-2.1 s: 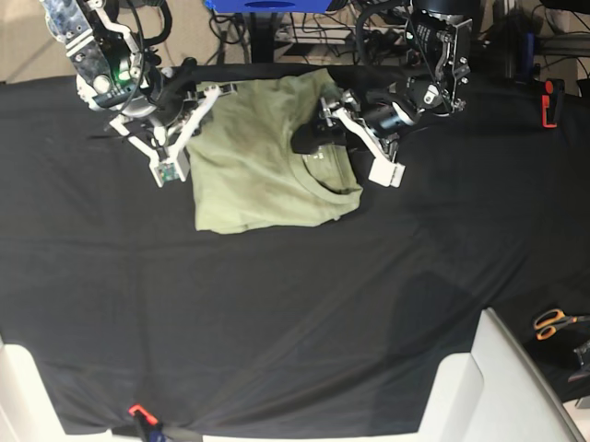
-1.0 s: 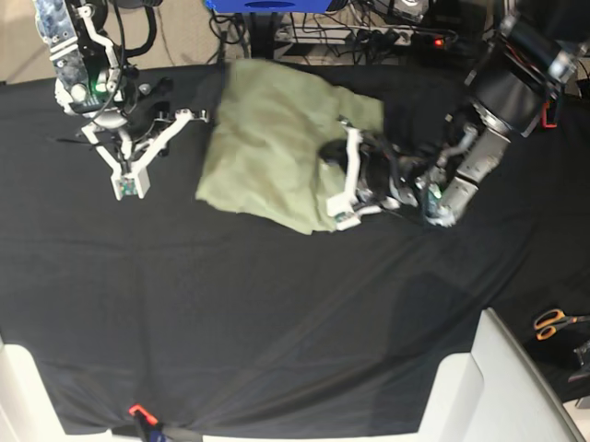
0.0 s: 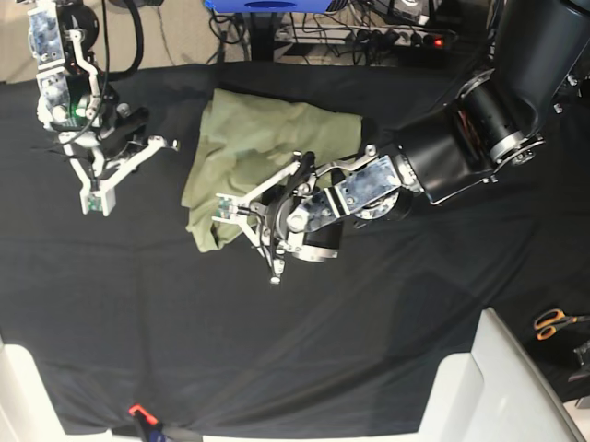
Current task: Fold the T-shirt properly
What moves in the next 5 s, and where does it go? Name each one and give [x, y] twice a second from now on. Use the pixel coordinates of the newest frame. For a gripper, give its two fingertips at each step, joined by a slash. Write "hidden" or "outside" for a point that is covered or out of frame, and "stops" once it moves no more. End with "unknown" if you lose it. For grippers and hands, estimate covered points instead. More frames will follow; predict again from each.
green T-shirt: [269, 172] [271, 172] [277, 173] [281, 174] [285, 175] stops
robot's left gripper: [266, 217]/[267, 210] [268, 210]/[270, 203] [285, 210]/[286, 203] [286, 209]/[287, 202] [300, 286]/[300, 234] [353, 256]/[353, 256] [467, 131]/[467, 131] [474, 117]/[474, 117] [472, 118]/[472, 118] [472, 111]/[472, 111] [472, 111]/[472, 111]
robot's right gripper: [133, 173]/[132, 173] [124, 178]/[124, 178] [125, 187]/[124, 186] [126, 186]/[125, 186] [127, 185]/[127, 185] [134, 183]/[133, 183] [237, 246]/[205, 254] [235, 262]/[206, 270] [244, 256]/[216, 263] [239, 251]/[232, 253] [233, 248]/[233, 248]

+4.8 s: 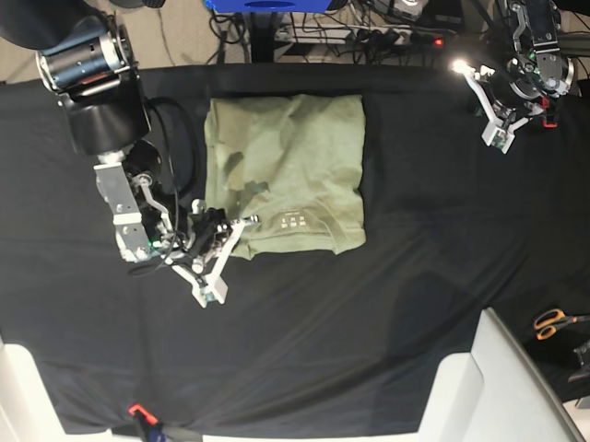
green T-shirt: [286, 175] [286, 175] [286, 175] [286, 175] [286, 175] [284, 176] [282, 177] [282, 177] [281, 178] [277, 181] [274, 183]
robot's right gripper: [234, 247]/[234, 247] [226, 258]/[226, 258] [224, 262]/[194, 264] [235, 249]/[210, 251] [231, 255]/[229, 256] [217, 257]/[216, 257] [205, 268]/[203, 268] [240, 263]/[213, 263] [231, 253]/[228, 253] [218, 259]/[215, 259] [214, 261]/[207, 260]

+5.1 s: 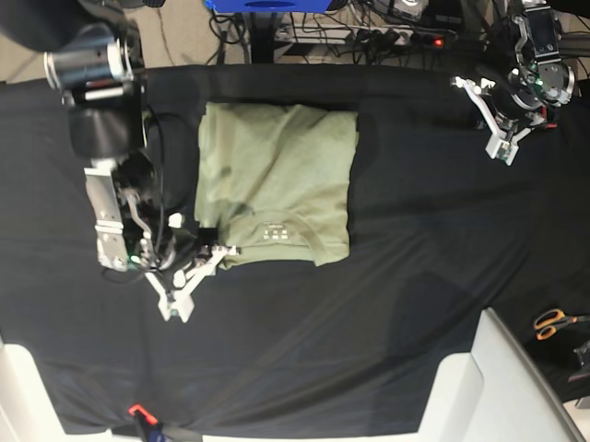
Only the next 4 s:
robot's left gripper: [470, 121]/[470, 121] [396, 161]/[396, 161] [326, 142]/[326, 142] [365, 134]/[365, 134] [447, 85]/[447, 85] [458, 67]/[458, 67] [435, 31]/[435, 31] outside outside
robot's right gripper: [219, 263]/[202, 262] [175, 197]/[174, 197] [174, 161]/[173, 161] [183, 143]/[182, 143] [247, 128]/[247, 129] [215, 115]/[215, 116] [207, 127]/[207, 127] [126, 14]/[126, 14] outside

